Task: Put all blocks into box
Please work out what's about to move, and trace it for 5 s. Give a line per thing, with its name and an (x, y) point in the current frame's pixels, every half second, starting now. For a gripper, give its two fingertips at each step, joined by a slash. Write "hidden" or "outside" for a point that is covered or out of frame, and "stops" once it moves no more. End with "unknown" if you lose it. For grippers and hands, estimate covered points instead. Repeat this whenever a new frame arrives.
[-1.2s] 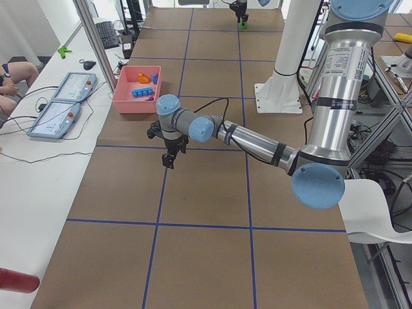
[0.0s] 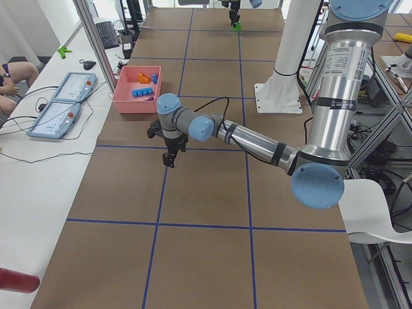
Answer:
green block: (237, 27) (219, 30) (203, 34) (191, 39) (180, 44) (162, 55) (151, 70) (148, 83) (149, 96) stops
robot's left gripper: (173, 166)/(183, 152) (176, 168)/(185, 153) (171, 184)/(181, 167) (173, 208)/(182, 188) (178, 214)/(186, 192) (180, 210)/(186, 188) stops
robot's right gripper: (229, 28)/(227, 27) (214, 31)/(213, 31) (201, 33)/(201, 32) (190, 35)/(190, 34) (178, 43)/(178, 41) (158, 55)/(159, 52) (144, 67)/(145, 64) (142, 79)/(142, 76) (143, 84)/(143, 76) (143, 84)/(144, 74) (143, 71)/(145, 62)

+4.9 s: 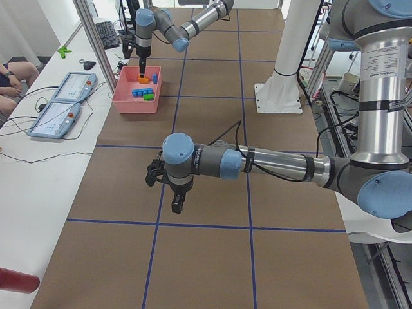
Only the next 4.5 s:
robot's left gripper: (180, 209)/(186, 187) (182, 212)/(188, 190) (185, 214)/(191, 192) (188, 215)/(193, 193) (189, 218)/(195, 196) (193, 221)/(197, 198) (195, 223)/(199, 200) (197, 224)/(201, 201) (200, 226)/(203, 202) (200, 226)/(204, 203)
robot's right gripper: (143, 76)/(144, 67) (147, 53)/(149, 41) (149, 42)/(150, 30) (155, 28)/(154, 15) (170, 9)/(167, 0) (186, 1)/outside outside outside outside outside

